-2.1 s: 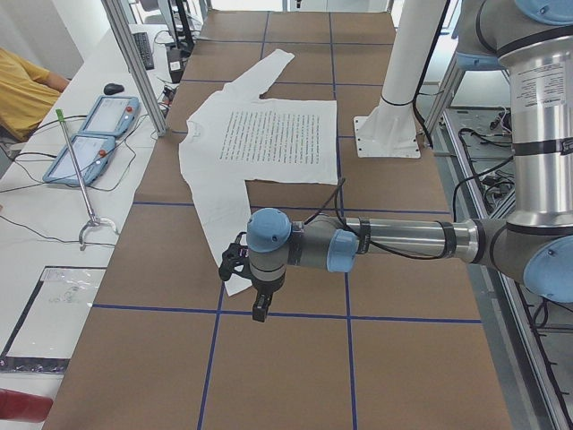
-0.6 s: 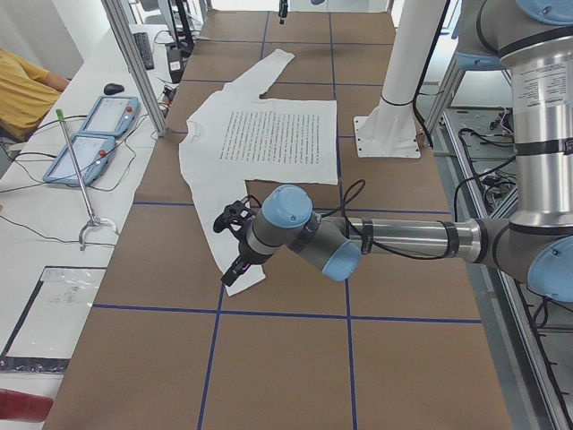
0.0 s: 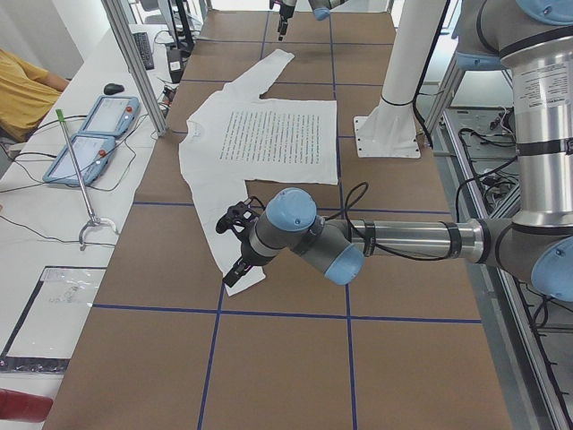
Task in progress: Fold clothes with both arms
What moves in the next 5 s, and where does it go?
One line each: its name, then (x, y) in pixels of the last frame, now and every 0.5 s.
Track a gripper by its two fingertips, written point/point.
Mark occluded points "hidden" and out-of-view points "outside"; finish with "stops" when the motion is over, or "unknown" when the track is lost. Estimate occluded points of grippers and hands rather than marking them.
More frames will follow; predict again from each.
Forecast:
robot's left gripper: (229, 280)/(252, 257) (232, 283)/(254, 260) (237, 285)/(258, 262) (238, 286)/(259, 262) (238, 286)/(259, 262) (238, 287)/(259, 263) (238, 287)/(259, 263) (238, 288)/(259, 264) (238, 289)/(259, 265) (239, 290)/(260, 265) (239, 294)/(260, 269)
robot's right gripper: (280, 42)/(279, 34) (280, 49)/(280, 42) (279, 53)/(279, 47) (277, 54)/(278, 48) (277, 54)/(278, 49) (277, 54)/(278, 50) (277, 54)/(277, 53) (274, 45)/(274, 45) (265, 37)/(265, 36) (244, 51)/(244, 51) (217, 86)/(217, 86)

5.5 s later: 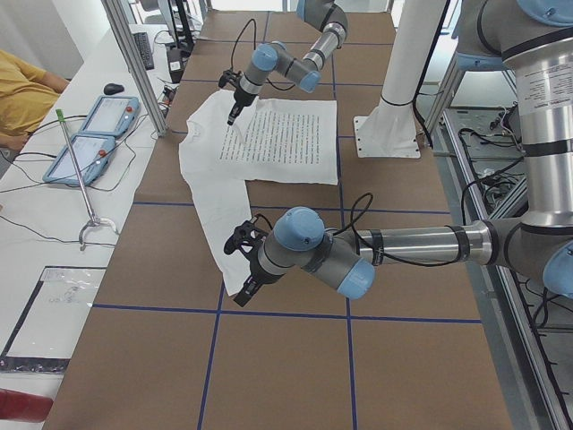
robot's left gripper: (240, 298)/(260, 273) (240, 300)/(260, 274) (240, 300)/(260, 274) (240, 300)/(260, 274) (229, 289)/(250, 265) (208, 274)/(233, 253) (226, 276)/(250, 256) (243, 279)/(264, 261) (251, 278)/(272, 263) (253, 279)/(273, 264) (254, 277)/(264, 270)
robot's right gripper: (230, 125)/(230, 125) (229, 128)/(229, 128) (220, 122)/(220, 122) (214, 123)/(219, 118) (211, 120)/(221, 109) (217, 103)/(225, 93) (233, 72)/(234, 63) (259, 44)/(256, 36) (273, 37)/(269, 29) (279, 37)/(276, 29) (280, 37)/(277, 29)

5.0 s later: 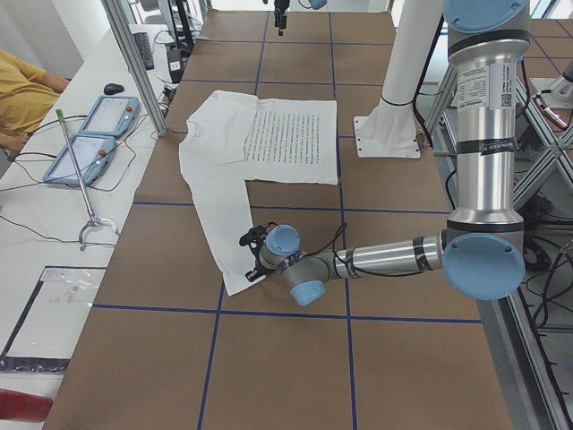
white long-sleeve shirt with printed text: (247, 159) (247, 159) (247, 159) (247, 159) (247, 159) (247, 157) (248, 152) (251, 146) (255, 142) (259, 139) (259, 139)
robot's left gripper: (254, 277)/(264, 270) (255, 276)/(264, 270) (256, 277)/(265, 271) (257, 279)/(266, 273) (261, 275)/(262, 274) (255, 252)/(255, 252) (233, 196)/(233, 196) (220, 140)/(220, 140) (236, 96)/(236, 96) (261, 94)/(261, 93) (268, 98)/(270, 94)

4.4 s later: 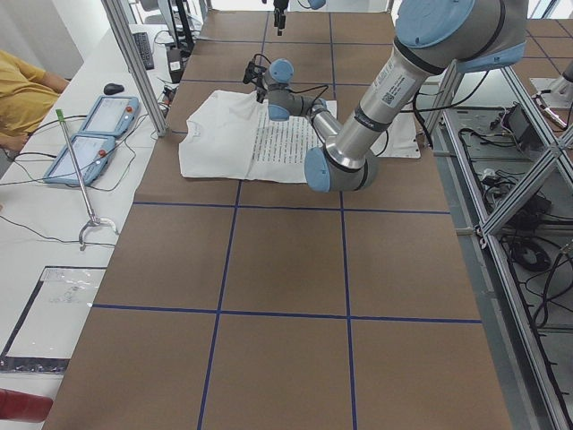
robot's left gripper: (258, 93)/(258, 93) (268, 97)/(269, 95) (264, 108)/(272, 93) (252, 123)/(265, 108) (249, 141)/(266, 127) stops
robot's right gripper: (279, 37)/(276, 29) (279, 37)/(276, 29) (272, 39)/(268, 31) (263, 62)/(262, 53) (254, 92)/(254, 80) (248, 121)/(251, 108) (250, 129)/(251, 121) (251, 130)/(252, 123) stops

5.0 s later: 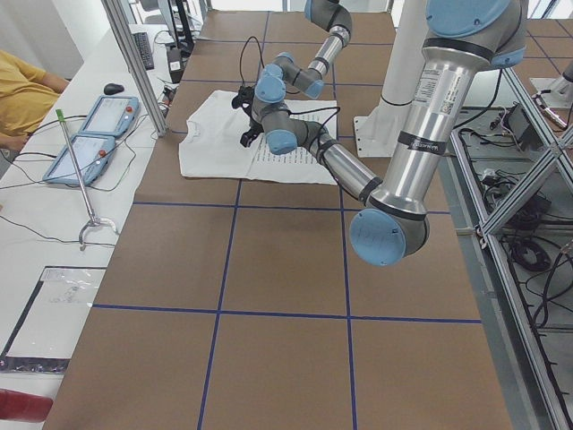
robot's right gripper: (251, 127)/(251, 127) (251, 127)/(251, 127) (251, 127)/(251, 127) (251, 127)/(251, 127) (252, 120)/(252, 120) (253, 109)/(253, 109) (249, 115)/(249, 115) (249, 131)/(251, 123) (251, 132)/(252, 124) (250, 127)/(250, 127) (249, 125)/(249, 125)

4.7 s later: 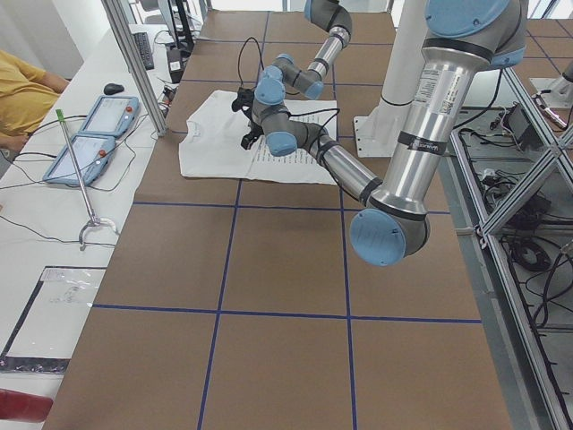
robot's left gripper: (249, 147)/(265, 132) (249, 147)/(265, 132) (249, 148)/(265, 132) (249, 147)/(265, 132) (249, 147)/(263, 131) (275, 155)/(283, 137) (305, 172)/(308, 153) (329, 183)/(331, 165) (336, 185)/(337, 172) stops
robot's right gripper: (250, 127)/(250, 127) (249, 123)/(249, 123) (248, 123)/(249, 123) (250, 127)/(251, 123) (259, 119)/(260, 112) (295, 101)/(295, 90) (315, 98)/(316, 88) stops

